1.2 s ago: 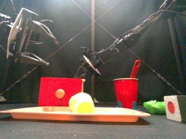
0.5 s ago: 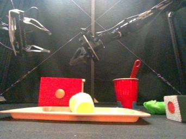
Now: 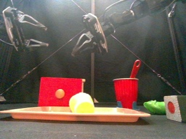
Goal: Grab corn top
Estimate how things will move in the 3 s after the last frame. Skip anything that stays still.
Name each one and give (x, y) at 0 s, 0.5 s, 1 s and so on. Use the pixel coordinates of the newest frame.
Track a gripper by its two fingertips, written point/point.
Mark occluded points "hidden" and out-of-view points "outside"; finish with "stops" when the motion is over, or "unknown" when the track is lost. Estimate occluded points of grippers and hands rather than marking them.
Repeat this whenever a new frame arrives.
yellow toy corn top half: (79, 102) (79, 102) (79, 102) (79, 102) (79, 102) (80, 102) (76, 99)
left gripper: (46, 29)/(48, 45) (43, 35)/(45, 51) (41, 39)/(43, 54) (40, 40)/(43, 55) (40, 41)/(42, 56) stops
right gripper: (72, 55)/(74, 56) (80, 65)/(83, 67) (76, 74)/(89, 81) (67, 90)/(91, 97) (66, 104)/(90, 105) (69, 106)/(87, 105) (65, 101)/(83, 100)

